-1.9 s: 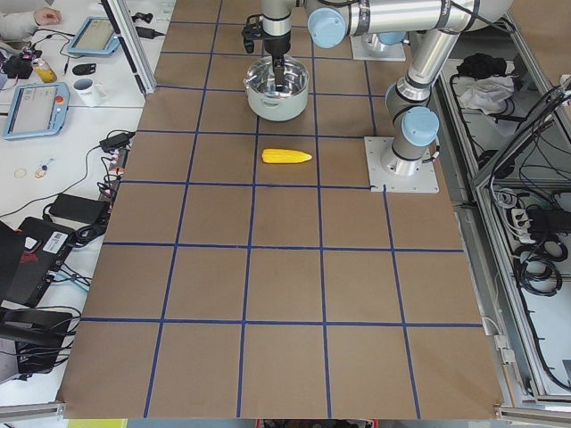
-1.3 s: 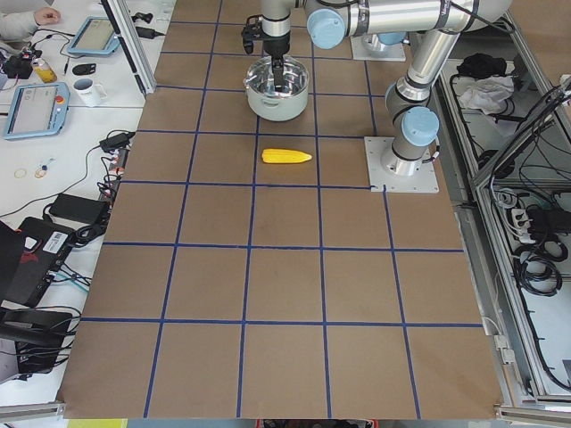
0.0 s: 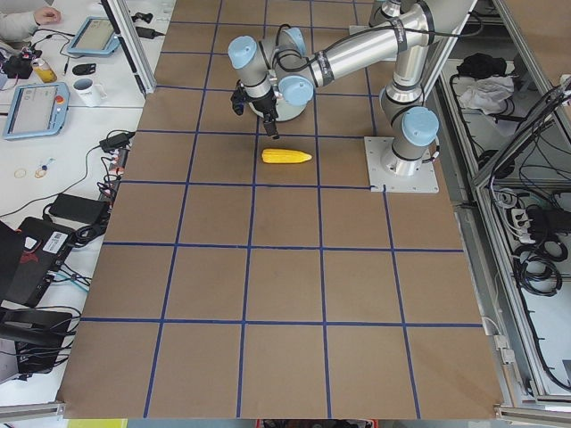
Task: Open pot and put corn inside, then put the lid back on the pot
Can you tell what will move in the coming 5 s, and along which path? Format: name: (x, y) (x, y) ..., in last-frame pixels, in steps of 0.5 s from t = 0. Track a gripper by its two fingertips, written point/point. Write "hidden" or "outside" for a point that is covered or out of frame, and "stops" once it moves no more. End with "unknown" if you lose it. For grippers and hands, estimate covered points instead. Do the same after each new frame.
yellow corn cob: (285, 156) (285, 156) (285, 156) (285, 156) (285, 152) (284, 148) (281, 137) (278, 124) (279, 104) (280, 84) (280, 76)
glass pot lid: (277, 75) (277, 75) (277, 75) (277, 75) (277, 75) (277, 75) (277, 75) (278, 74) (278, 72) (278, 70) (279, 61)
robot's left gripper: (278, 138)/(277, 119) (277, 152)/(276, 134) (279, 159)/(278, 141) (282, 163)/(281, 145) (284, 163)/(283, 150) (282, 156)/(281, 148) (279, 141)/(278, 134) (274, 129)/(274, 123) (275, 111)/(275, 105) (278, 82)/(278, 76) (278, 67)/(279, 62)
robot's right gripper: outside outside (263, 21)/(266, 9) (265, 59)/(268, 46) (269, 72)/(272, 59) (272, 74)/(275, 62) (275, 72)/(277, 65) (272, 63)/(273, 56) (270, 19)/(271, 12) outside outside

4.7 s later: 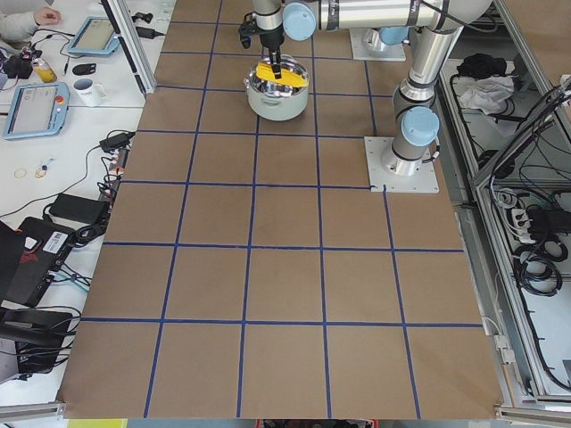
yellow corn cob: (281, 76) (278, 75) (276, 75) (274, 80) (274, 88) stops
glass pot lid: (278, 70) (279, 54) (280, 39) (281, 29) (281, 30) (282, 33) (283, 36) (283, 45) (282, 58) (280, 70) (279, 73)
robot's left gripper: (279, 72)/(279, 67) (275, 67)/(276, 62) (271, 73)/(272, 68) (271, 82)/(272, 73) (271, 85)/(273, 70) (262, 78)/(264, 64) (254, 75)/(257, 60) (255, 73)/(258, 58) (258, 69)/(260, 54) stops
robot's right gripper: outside outside outside outside outside outside (275, 14)/(275, 7) (274, 49)/(275, 41) (275, 64)/(277, 57) (276, 70)/(277, 62) (276, 71)/(277, 64)

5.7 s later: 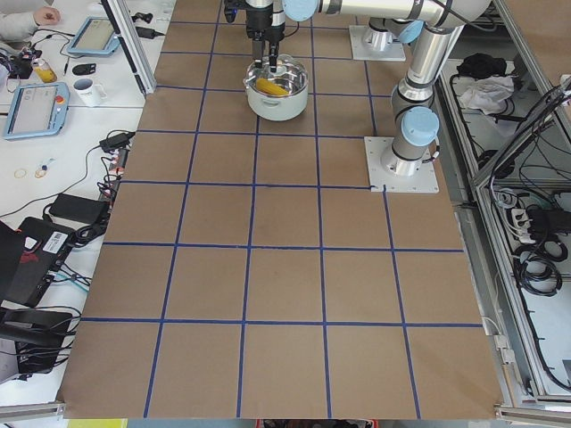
robot's right gripper: (273, 73)/(274, 66) (273, 74)/(274, 66) (273, 74)/(274, 67) (274, 74)/(275, 67) (274, 75)/(275, 67) (274, 75)/(275, 68) (275, 75)/(276, 67) (275, 75)/(276, 67) (274, 75)/(276, 67) (271, 65)/(272, 54) (271, 18)/(273, 5)

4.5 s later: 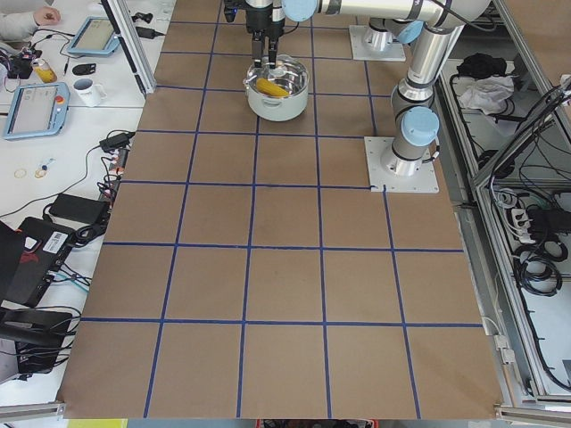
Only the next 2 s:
robot's right gripper: (271, 66)/(273, 56) (271, 20)/(273, 7) outside stops

